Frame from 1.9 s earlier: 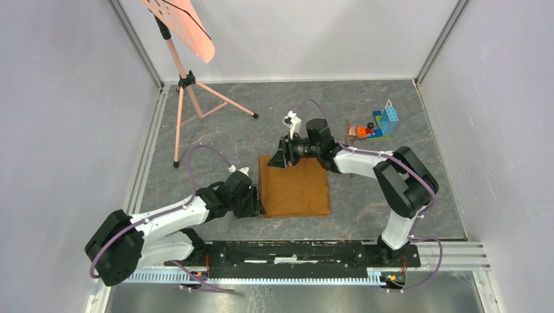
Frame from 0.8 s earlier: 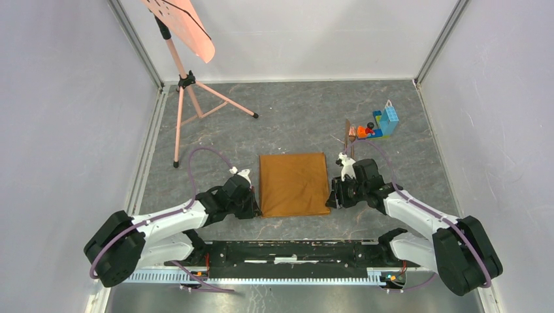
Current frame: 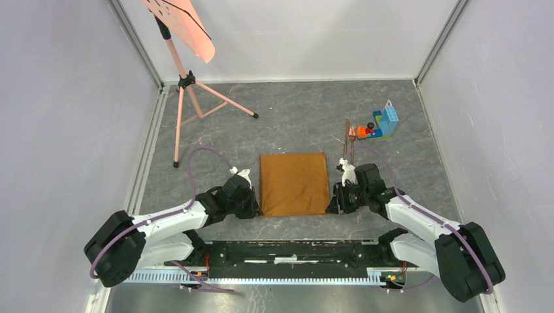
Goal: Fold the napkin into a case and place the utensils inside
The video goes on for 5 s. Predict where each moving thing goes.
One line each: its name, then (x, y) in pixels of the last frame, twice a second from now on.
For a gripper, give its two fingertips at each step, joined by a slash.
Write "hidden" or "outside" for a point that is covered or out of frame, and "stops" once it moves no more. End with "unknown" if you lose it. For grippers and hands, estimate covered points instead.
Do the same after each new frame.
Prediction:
robot's right gripper: (325, 211)/(330, 210) (325, 210)/(330, 208) (325, 209)/(330, 207) (324, 207)/(329, 205) (323, 208)/(328, 207) (326, 209)/(326, 208) (313, 197)/(313, 197) (295, 189)/(295, 189) (281, 178)/(281, 178) (269, 165)/(269, 165) (266, 161)/(266, 161)

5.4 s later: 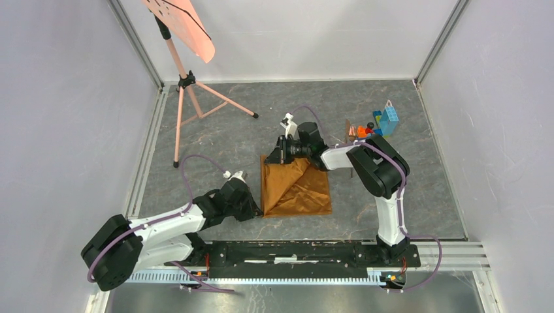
robot's left gripper: (261, 213)/(261, 213) (260, 214)/(260, 214) (253, 215)/(259, 213) (261, 181)/(272, 178) (276, 174)/(285, 171) (268, 179)/(277, 176) (263, 156)/(273, 154) (261, 163)/(265, 163) (260, 160)/(263, 160) (260, 162)/(267, 162) (271, 196)/(271, 196)
robot's right gripper: (265, 161)/(265, 161) (263, 159)/(263, 159) (261, 148)/(266, 147) (299, 162)/(306, 160) (304, 158)/(310, 157) (307, 154)/(314, 154) (310, 157)/(317, 156) (311, 159)/(318, 158) (309, 156)/(316, 155) (305, 151)/(311, 151) (305, 153)/(311, 152)

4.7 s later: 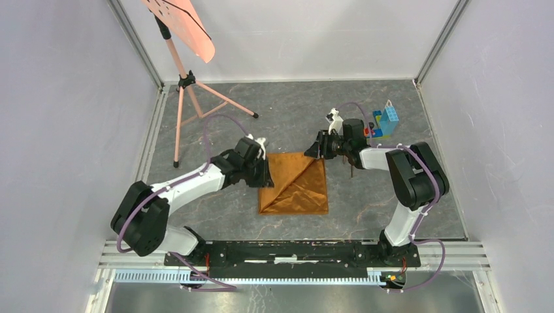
orange-brown cloth napkin: (293, 184) (293, 184) (293, 184) (293, 184) (293, 184) (295, 184) (303, 181) stops
robot's left gripper: (271, 185)/(272, 185) (268, 202)/(268, 202) (262, 203)/(265, 203) (259, 209)/(264, 208) (259, 196)/(269, 195) (250, 169)/(261, 165) (241, 177)/(252, 172) (230, 182)/(243, 173) (226, 184)/(239, 175) stops
robot's right gripper: (305, 153)/(311, 153) (308, 153)/(313, 153) (308, 153)/(313, 153) (309, 154)/(316, 153) (306, 150)/(316, 146) (321, 196)/(325, 194) (325, 180)/(336, 174) (285, 209)/(294, 197) (284, 213)/(292, 203) (280, 213)/(288, 203) (284, 216)/(290, 207)

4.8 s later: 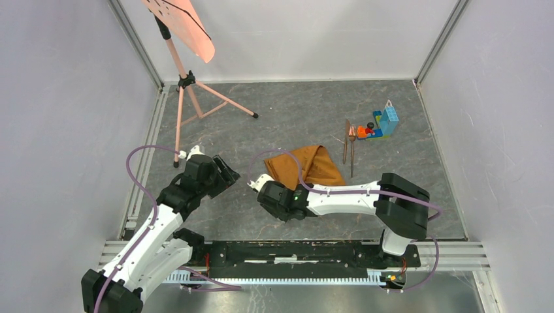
orange-brown cloth napkin: (305, 179) (305, 180) (307, 180) (308, 179) (307, 179) (307, 179) (303, 179) (268, 186) (210, 198) (248, 194) (259, 189)
robot's left gripper: (225, 184)/(238, 175) (223, 188)/(240, 175) (251, 186)/(263, 171) (267, 176)/(273, 166) (268, 169)/(274, 162) (267, 169)/(273, 162) (268, 165)/(268, 165) (223, 160)/(223, 160) (214, 154)/(214, 154) (278, 159)/(278, 159) (272, 155)/(290, 156)
robot's right gripper: (281, 214)/(288, 205) (284, 210)/(284, 210) (288, 210)/(288, 210) (288, 207)/(288, 207) (288, 205)/(288, 205) (288, 204)/(288, 204) (285, 204)/(285, 204) (245, 216)/(245, 216) (237, 216)/(237, 216) (285, 216)/(285, 215) (295, 208)/(301, 202)

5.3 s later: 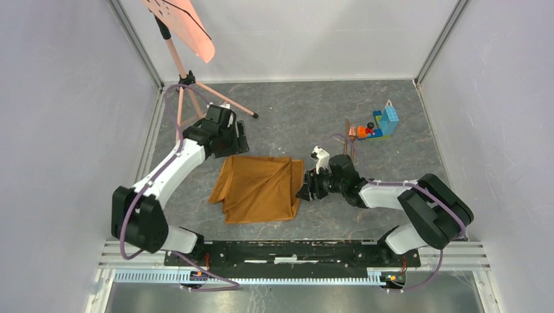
robot's left gripper: (232, 153)/(249, 150) (231, 158)/(248, 154) (243, 157)/(245, 156) (268, 174)/(268, 174) (288, 203)/(297, 203) (282, 170)/(294, 170) (287, 159)/(296, 160) (288, 158)/(294, 159) (289, 157)/(293, 158) (290, 157)/(290, 157) (296, 155)/(296, 155)
robot's right gripper: (296, 195)/(305, 190) (291, 178)/(301, 174) (295, 174)/(305, 171) (298, 170)/(308, 168) (295, 166)/(304, 164) (298, 165)/(305, 163) (305, 162)/(308, 161) (303, 163)/(306, 163) stops

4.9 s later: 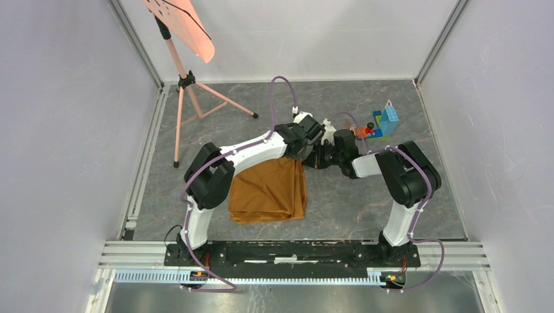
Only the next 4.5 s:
robot's left gripper: (295, 155)/(295, 155) (300, 157)/(300, 157) (292, 157)/(302, 159) (289, 200)/(302, 204) (255, 198)/(272, 196) (233, 205)/(237, 203) (228, 208)/(235, 204) (232, 203)/(232, 203) (235, 201)/(235, 201) (238, 209)/(238, 209)
robot's right gripper: (303, 163)/(303, 163) (303, 163)/(303, 163) (303, 162)/(306, 162) (309, 192)/(316, 190) (293, 217)/(301, 212) (293, 217)/(301, 212) (293, 217)/(301, 213) (293, 217)/(301, 212) (290, 214)/(299, 210) (295, 211)/(297, 210)

